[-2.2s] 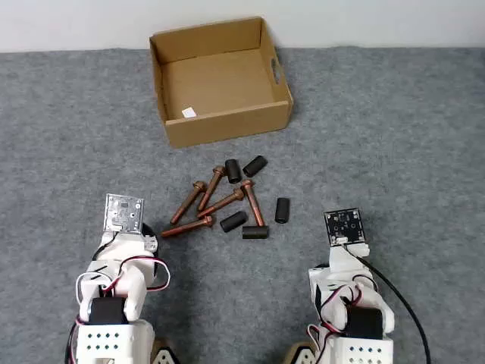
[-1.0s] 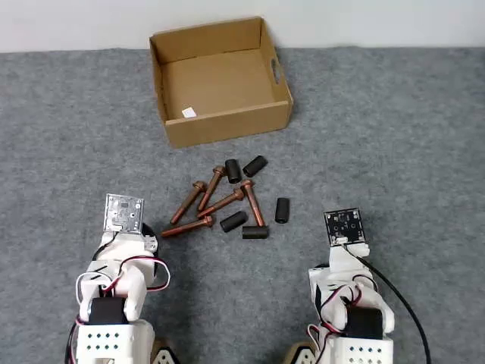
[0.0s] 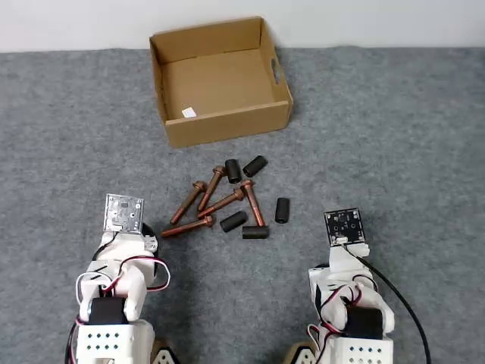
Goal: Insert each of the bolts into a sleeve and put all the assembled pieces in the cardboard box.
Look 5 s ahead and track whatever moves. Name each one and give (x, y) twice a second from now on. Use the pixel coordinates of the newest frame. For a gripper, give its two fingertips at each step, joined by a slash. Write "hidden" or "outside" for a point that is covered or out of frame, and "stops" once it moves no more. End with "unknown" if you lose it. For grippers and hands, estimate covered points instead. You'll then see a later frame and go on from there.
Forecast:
black sleeve: (282, 210) (282, 210) (282, 210) (282, 210) (282, 210) (282, 210) (281, 210) (282, 205) (304, 208) hidden hidden
right gripper: (322, 267)/(328, 266) (322, 267)/(328, 266) (325, 258)/(331, 257) (318, 242)/(327, 240) (295, 218)/(312, 216) (272, 209)/(293, 206) (272, 210)/(289, 208) (275, 205)/(290, 204) (296, 206)/(312, 207) (324, 234)/(339, 239) (338, 251)/(354, 258)

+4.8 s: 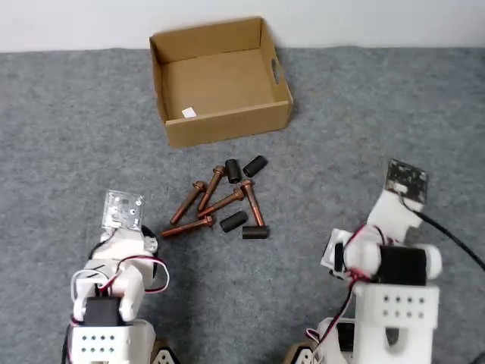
black sleeve: hidden (347, 251) (348, 249) (349, 248) (349, 248) (346, 247) (344, 246) (329, 243) (281, 238) (235, 259) (233, 260)
copper bolt: (188, 202) (188, 202) (188, 202) (188, 202) (186, 202) (174, 199) (161, 196) (147, 188) (142, 187) (199, 219) (205, 221)
left gripper: (139, 228)/(144, 228) (154, 213)/(161, 215) (173, 194)/(186, 200) (184, 188)/(199, 197) (185, 194)/(197, 202) (172, 189)/(184, 195) (160, 184)/(170, 188) (145, 174)/(155, 175) (131, 179)/(150, 176) (181, 211)/(202, 212) (188, 212)/(209, 213)
right gripper: (339, 253)/(353, 260) (338, 248)/(355, 255) (338, 244)/(356, 252) (339, 243)/(358, 251) (339, 243)/(357, 251) (336, 241)/(355, 249) (334, 240)/(352, 247) (319, 239)/(338, 242) (269, 236)/(289, 232) (223, 260)/(244, 249) (221, 260)/(241, 249)

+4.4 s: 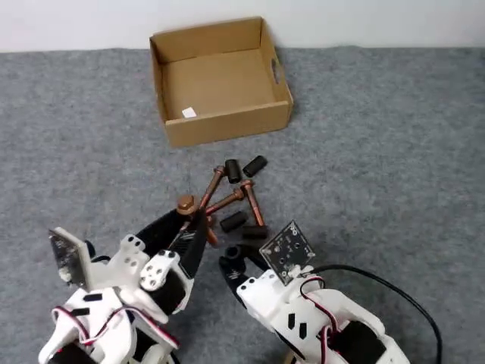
black sleeve: (236, 259) (233, 260) (231, 260) (230, 261) (230, 262) (238, 255) (271, 230) (262, 177) (259, 83) hidden hidden
copper bolt: (198, 218) (204, 221) (210, 223) (218, 234) (226, 252) (238, 253) (271, 230) (262, 177) (259, 82) hidden hidden
left gripper: (180, 211)/(202, 212) (187, 211)/(208, 213) (194, 212)/(214, 213) (203, 221)/(223, 222) (212, 238)/(231, 248) (200, 237)/(226, 252) (138, 213)/(145, 214) (131, 237)/(137, 237) (129, 244)/(135, 244) stops
right gripper: (224, 260)/(244, 249) (221, 260)/(241, 249) (218, 261)/(239, 249) (218, 262)/(238, 249) (219, 263)/(238, 250) (228, 255)/(248, 243) (261, 227)/(282, 221) (251, 171)/(273, 170) (247, 77)/(268, 75) (242, 90)/(261, 88) (237, 102)/(254, 100)

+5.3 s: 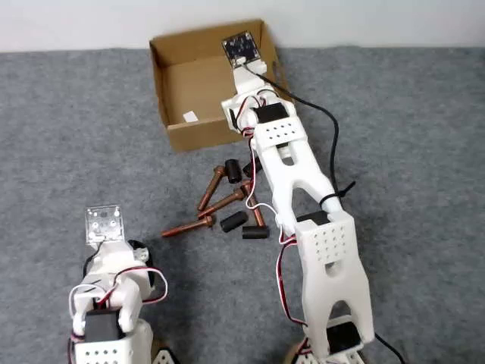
black sleeve: (255, 166) (255, 166) (255, 166) (255, 166) (255, 167) (255, 168) (259, 171) (277, 194) hidden (340, 253) (341, 249)
copper bolt: (253, 202) (253, 202) (253, 202) (253, 202) (253, 202) (253, 202) (253, 210) stops
black sleeve: (255, 232) (255, 232) (255, 232) (255, 232) (255, 232) (255, 232) (253, 249) (252, 259) stops
left gripper: (129, 243)/(135, 243) (127, 242)/(133, 242) (125, 240)/(131, 240) (124, 240)/(130, 240) (124, 240)/(130, 240) (124, 240)/(130, 240) (125, 240)/(131, 240) (128, 239)/(134, 239) (135, 225)/(141, 225) (139, 214)/(145, 214) (161, 205)/(167, 206)
right gripper: (233, 110)/(249, 108) (233, 135)/(252, 132) (233, 160)/(254, 157) (235, 175)/(257, 172) (240, 175)/(260, 174) (244, 175)/(263, 175) (252, 173)/(267, 173) (270, 191)/(286, 193) (304, 224)/(320, 228) (325, 243)/(344, 249) (331, 245)/(350, 250)

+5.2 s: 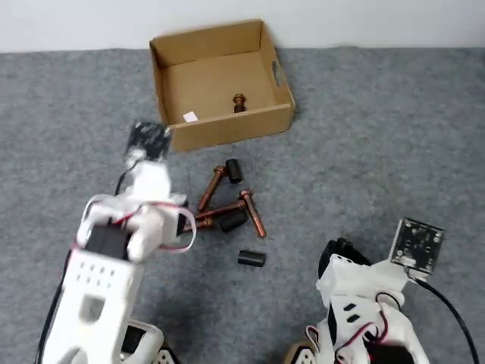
black sleeve: (341, 247) (341, 247) (341, 247) (341, 247) (340, 247) (331, 248) (317, 250) (280, 250) (246, 247) (236, 240) (234, 238)
copper bolt: (211, 188) (211, 188) (211, 188) (211, 188) (210, 180) (225, 174) (211, 190) (187, 188) (197, 187) (212, 195) (221, 207)
left gripper: (175, 200)/(182, 202) (194, 183)/(205, 188) (207, 172)/(221, 179) (210, 178)/(221, 183) (209, 170)/(219, 174) (225, 159)/(235, 163) (213, 174)/(224, 177) (177, 172)/(195, 172) (178, 174)/(199, 172) (191, 180)/(213, 180) (200, 192)/(225, 195)
right gripper: (331, 243)/(350, 247) (331, 243)/(350, 247) (331, 243)/(350, 247) (331, 243)/(350, 247) (331, 243)/(350, 247) (321, 244)/(340, 245) (306, 247)/(326, 247) (269, 251)/(289, 245) (235, 249)/(255, 240) (225, 243)/(245, 232) (224, 241)/(243, 229)

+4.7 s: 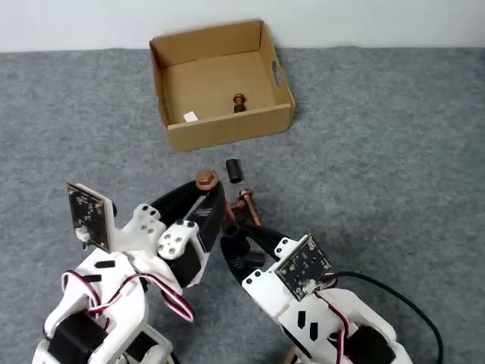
black sleeve: (234, 237) (234, 238) (234, 240) (233, 241) (269, 219) (296, 215) (278, 133) (254, 82) (249, 83) hidden hidden
copper bolt: (217, 199) (223, 213) (228, 227) (233, 241) (269, 220) (295, 216) (278, 133) (254, 82) (252, 86) (261, 99) hidden
left gripper: (197, 183)/(219, 184) (202, 198)/(229, 203) (208, 213)/(239, 222) (213, 227)/(249, 242) (140, 209)/(153, 211) (134, 234)/(140, 234) (131, 236)/(137, 236) stops
right gripper: (224, 240)/(243, 229) (224, 241)/(244, 229) (224, 241)/(244, 229) (224, 242)/(244, 228) (260, 214)/(281, 207) (286, 209)/(307, 208) (267, 128)/(289, 128) (243, 77)/(263, 76) (242, 84)/(259, 83) (251, 101)/(268, 99) (245, 104)/(266, 102)

